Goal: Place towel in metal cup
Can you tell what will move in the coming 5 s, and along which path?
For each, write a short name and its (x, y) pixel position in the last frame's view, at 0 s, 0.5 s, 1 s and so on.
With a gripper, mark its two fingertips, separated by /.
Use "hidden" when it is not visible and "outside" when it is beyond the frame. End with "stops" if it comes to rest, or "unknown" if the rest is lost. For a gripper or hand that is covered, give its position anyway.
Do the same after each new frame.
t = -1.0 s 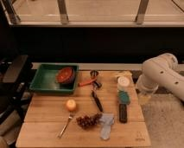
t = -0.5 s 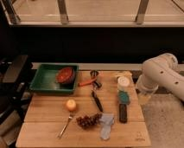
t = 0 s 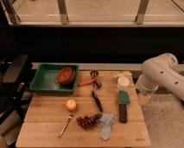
gray cloth towel: (107, 126) (107, 126) (107, 126) (107, 126) (107, 126) (107, 126) (107, 126) (107, 126) (106, 126) (104, 126) (103, 124)
robot's right gripper: (142, 105)/(137, 88) (142, 105)/(137, 88) (141, 105)/(137, 88) (134, 108)/(139, 93) (127, 110)/(134, 97) (126, 111)/(133, 101) (118, 116)/(125, 106) (110, 123)/(119, 110) (108, 124)/(115, 112) (105, 128)/(112, 117) (107, 125)/(109, 121)

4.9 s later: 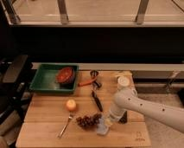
gray cloth towel: (103, 126) (104, 114) (105, 102) (106, 90) (108, 86) (113, 78) (112, 72) (105, 69) (98, 69) (96, 69) (94, 69)
robot's right gripper: (107, 126)/(110, 121) (110, 119)/(111, 119) (114, 105)/(115, 104) (113, 90)/(113, 90) (113, 89)/(114, 88) (120, 79)/(121, 78) (121, 72)/(122, 72) (110, 69)/(111, 69) (105, 69)/(105, 69) (99, 70)/(101, 69) (96, 71)/(103, 67)

